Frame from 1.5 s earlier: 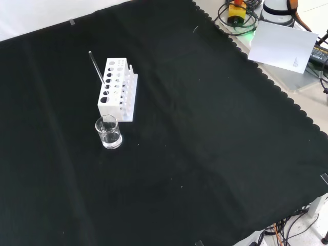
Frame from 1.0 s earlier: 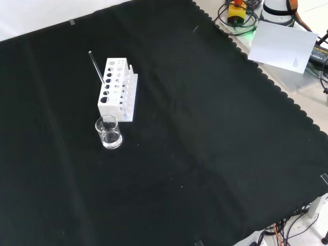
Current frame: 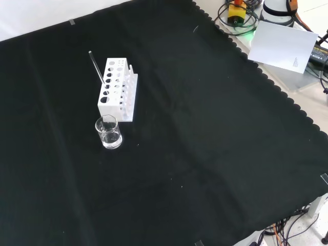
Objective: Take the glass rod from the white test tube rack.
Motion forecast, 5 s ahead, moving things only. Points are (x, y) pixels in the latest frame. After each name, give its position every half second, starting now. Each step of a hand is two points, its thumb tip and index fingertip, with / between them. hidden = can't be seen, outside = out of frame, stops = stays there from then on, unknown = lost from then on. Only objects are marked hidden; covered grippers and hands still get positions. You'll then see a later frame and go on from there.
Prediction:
white robot hand: outside outside outside outside (96, 6)/(75, 5) (95, 22)/(75, 21) (93, 34)/(75, 34) (93, 41)/(77, 41) (93, 48)/(79, 49) (95, 54)/(82, 56) (100, 58)/(86, 60)

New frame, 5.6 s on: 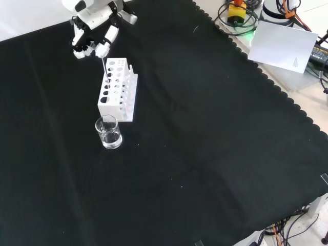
glass rod: (107, 75) (104, 74) (105, 73) (105, 73) (104, 73) (104, 73) (104, 73) (104, 73) (104, 73) (104, 73) (102, 69)
white robot hand: (100, 55)/(80, 56) (102, 51)/(76, 50) (107, 52)/(81, 52) (106, 52)/(79, 53) (104, 50)/(78, 51) (108, 50)/(83, 52) (110, 53)/(87, 56) (106, 54)/(88, 57) (104, 53)/(87, 56) (103, 53)/(91, 56) (101, 49)/(92, 51)

